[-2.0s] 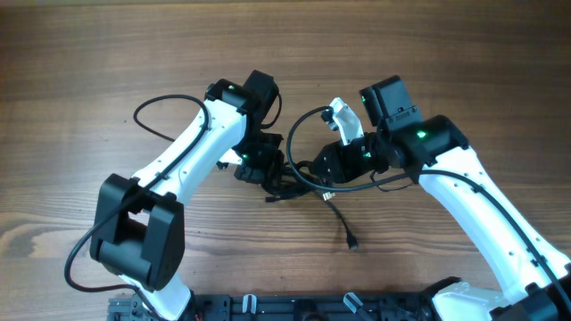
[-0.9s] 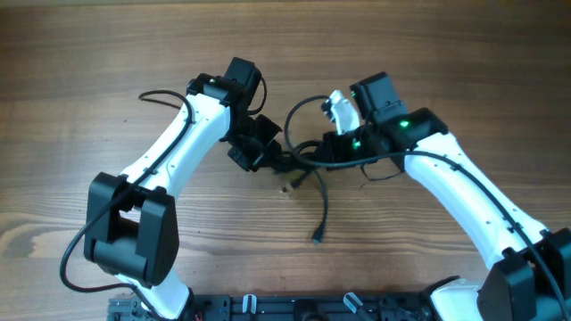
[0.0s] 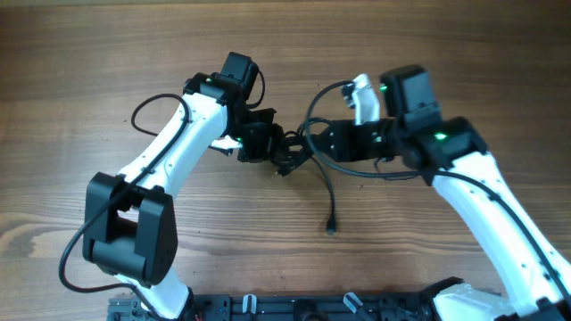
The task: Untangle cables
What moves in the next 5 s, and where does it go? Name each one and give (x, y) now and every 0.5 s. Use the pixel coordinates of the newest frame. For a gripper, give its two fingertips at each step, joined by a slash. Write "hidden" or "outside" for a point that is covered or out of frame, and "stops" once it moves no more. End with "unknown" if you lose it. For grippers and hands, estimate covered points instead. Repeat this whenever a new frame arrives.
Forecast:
tangled black cables: (297, 156) (296, 162) (291, 160) (292, 162) (291, 161) (289, 165) (284, 166) (281, 165) (265, 160) (253, 157) (280, 160)
robot's left gripper: (287, 155)/(287, 153) (283, 169)/(283, 167) (277, 164)/(278, 162) (282, 164)/(283, 162) (283, 169)/(284, 167) (285, 168)/(285, 166) (284, 169)/(284, 166) (280, 167)/(280, 164) (272, 162)/(272, 160) (234, 154)/(235, 152) (272, 155)/(272, 153)
robot's right gripper: (315, 142)/(327, 141) (306, 152)/(314, 146) (295, 154)/(301, 149) (297, 146)/(315, 141) (296, 163)/(313, 149) (300, 156)/(308, 148) (302, 165)/(308, 158) (290, 157)/(292, 155) (298, 175)/(299, 174) (289, 184)/(292, 180) (282, 167)/(291, 159)

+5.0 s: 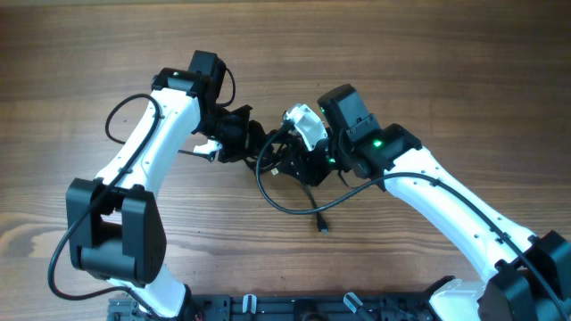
tangled black cables: (280, 160) (280, 159) (277, 162) (270, 165) (263, 170) (266, 167) (267, 166) (268, 167) (272, 169) (286, 149) (299, 129)
robot's left gripper: (272, 155)/(272, 153) (270, 158)/(270, 156) (269, 159)/(270, 158) (271, 155)/(271, 154) (239, 158)/(239, 156) (257, 160)/(257, 159) (261, 159)/(262, 157) (259, 160)/(260, 159) (269, 163)/(269, 161) (276, 176)/(277, 174) (290, 115)/(290, 114)
robot's right gripper: (282, 167)/(291, 159) (292, 166)/(305, 155) (279, 163)/(291, 153) (286, 169)/(288, 168) (266, 220)/(266, 220) (275, 186)/(289, 173) (280, 173)/(292, 162) (281, 189)/(281, 189) (291, 165)/(291, 165) (334, 126)/(334, 126) (328, 134)/(329, 134)

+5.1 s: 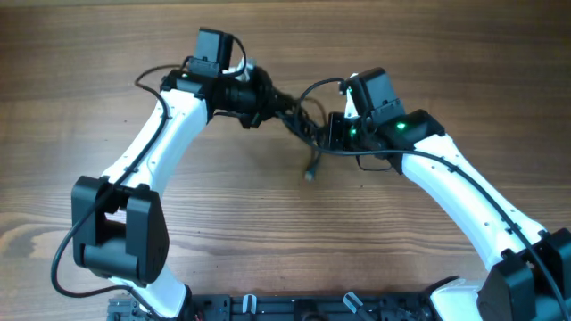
tangled black cables: (302, 125) (310, 125) (294, 146) (288, 145) (286, 138) (285, 130) (323, 133) (344, 148) (324, 172) (312, 187) (311, 183)
robot's left gripper: (294, 105)/(294, 104) (306, 97)/(307, 96) (279, 134)/(279, 133) (255, 150)/(255, 149) (275, 119)/(275, 118) (280, 116)/(280, 116) (267, 115)/(280, 102) (256, 107)/(278, 93) (292, 131)/(317, 123) (291, 165)/(307, 161) (282, 164)/(293, 166)
robot's right gripper: (328, 132)/(329, 132) (389, 98)/(390, 98) (353, 106)/(375, 106) (295, 152)/(315, 139) (297, 147)/(315, 138) (297, 135)/(297, 135) (377, 120)/(377, 120) (337, 133)/(338, 133) (367, 111)/(397, 121) stops

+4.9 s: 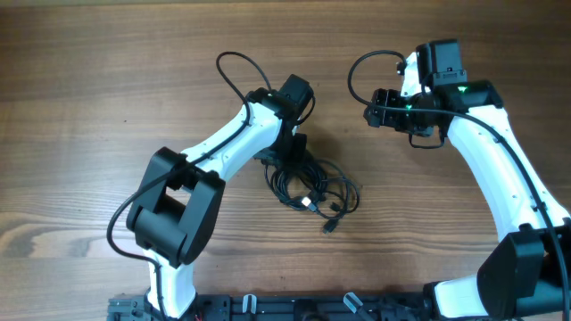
tangled black cables: (309, 185) (319, 177) (317, 141) (325, 109) (320, 96) (310, 109) (300, 129) (299, 132) (300, 131) (302, 129) (304, 128)
robot's left gripper: (280, 162)/(291, 164) (291, 164)/(300, 168) (285, 131)/(285, 131) (315, 89)/(315, 89) (297, 52)/(297, 52) (217, 37)/(217, 37) (268, 115)/(303, 99) (252, 111)/(277, 102) (270, 133)/(290, 126) (264, 123)/(287, 119) (279, 131)/(280, 130)
robot's right gripper: (366, 113)/(397, 120) (365, 113)/(396, 120) (336, 114)/(355, 115) (328, 115)/(329, 115) (325, 117)/(325, 117) (359, 140)/(359, 140) (362, 120)/(367, 121) (361, 116)/(376, 119) (361, 116)/(376, 119) (360, 115)/(376, 119) (361, 112)/(378, 114)

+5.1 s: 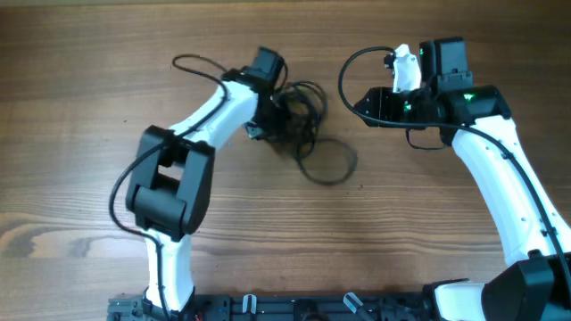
tangled black cables: (304, 128) (313, 144) (315, 150) (310, 149) (310, 147) (312, 149) (313, 147) (317, 138) (309, 134) (287, 122) (305, 128)
robot's left gripper: (280, 130)/(282, 129) (305, 128)/(305, 128) (320, 136)/(320, 136) (291, 116)/(321, 118) (266, 101)/(287, 90) (317, 119)/(333, 115) (315, 127)/(316, 127) (330, 112)/(330, 112) (320, 113)/(320, 113) (301, 110)/(302, 110) (288, 108)/(289, 108)
robot's right gripper: (356, 109)/(373, 110) (344, 114)/(361, 109) (341, 118)/(348, 116) (345, 118)/(345, 118) (318, 144)/(350, 145) (369, 112)/(402, 126) (369, 113)/(402, 126) (340, 115)/(360, 110) (348, 110)/(349, 109) (406, 87)/(407, 87) (378, 86)/(395, 87)

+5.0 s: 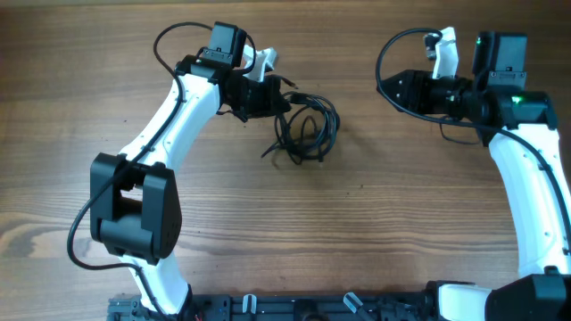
tangled black cables: (305, 128) (303, 130) (294, 129) (289, 124) (308, 122) (323, 121) (321, 120) (326, 110) (333, 115) (344, 118) (354, 113)
robot's left gripper: (288, 108)/(289, 108) (300, 109)/(300, 109) (299, 109)/(299, 109) (294, 107)/(294, 107) (252, 110)/(252, 110) (320, 98)/(320, 98) (321, 98)/(321, 98) (282, 107)/(314, 94) (307, 96)/(334, 82) (320, 97)/(345, 86) (342, 109)/(354, 105)
robot's right gripper: (378, 86)/(395, 87) (337, 121)/(344, 118) (322, 130)/(323, 129) (323, 130)/(324, 130) (390, 89)/(390, 89) (367, 102)/(376, 100) (334, 116)/(340, 114) (347, 106)/(348, 105) (341, 111)/(346, 110) (358, 96)/(358, 96) (353, 89)/(354, 89)

